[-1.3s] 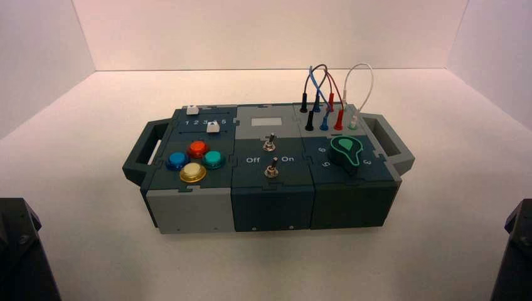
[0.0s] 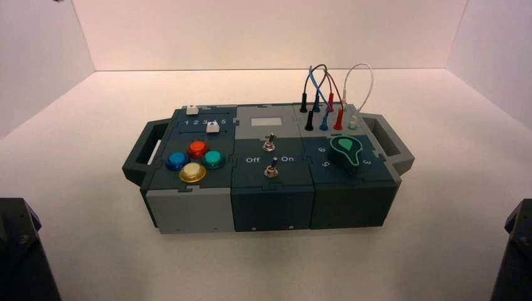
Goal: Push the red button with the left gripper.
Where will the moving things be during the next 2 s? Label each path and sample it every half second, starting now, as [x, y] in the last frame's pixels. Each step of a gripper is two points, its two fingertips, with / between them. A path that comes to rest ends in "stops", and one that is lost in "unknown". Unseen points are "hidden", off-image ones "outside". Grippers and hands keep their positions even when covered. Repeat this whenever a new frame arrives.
robot's left gripper: outside [80, 23]/[80, 23] [144, 66]/[144, 66] [180, 104]/[180, 104] [192, 127]/[192, 127]
robot's right gripper: outside [335, 17]/[335, 17] [307, 29]/[307, 29] [304, 33]/[304, 33] [304, 34]/[304, 34]

